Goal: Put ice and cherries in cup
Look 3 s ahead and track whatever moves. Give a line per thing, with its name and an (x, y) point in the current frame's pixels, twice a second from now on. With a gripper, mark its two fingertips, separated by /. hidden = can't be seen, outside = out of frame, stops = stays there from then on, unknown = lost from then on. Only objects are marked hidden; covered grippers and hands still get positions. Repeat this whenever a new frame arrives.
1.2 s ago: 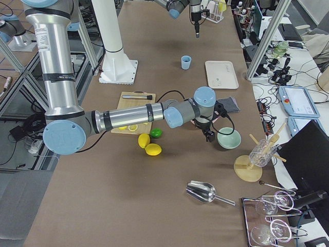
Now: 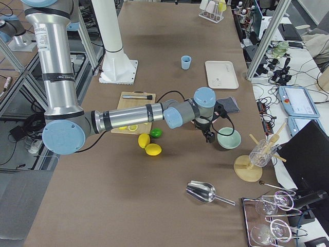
robot's left gripper: (180, 0)/(178, 3) (175, 1)/(173, 4) (188, 1)/(186, 4) outside/(197, 3) stops
robot's right gripper: (197, 128)/(208, 141) (198, 130)/(208, 143) (198, 130)/(208, 144) (197, 132)/(207, 145) (198, 132)/(208, 146) (197, 135)/(206, 150) (194, 141)/(202, 156)

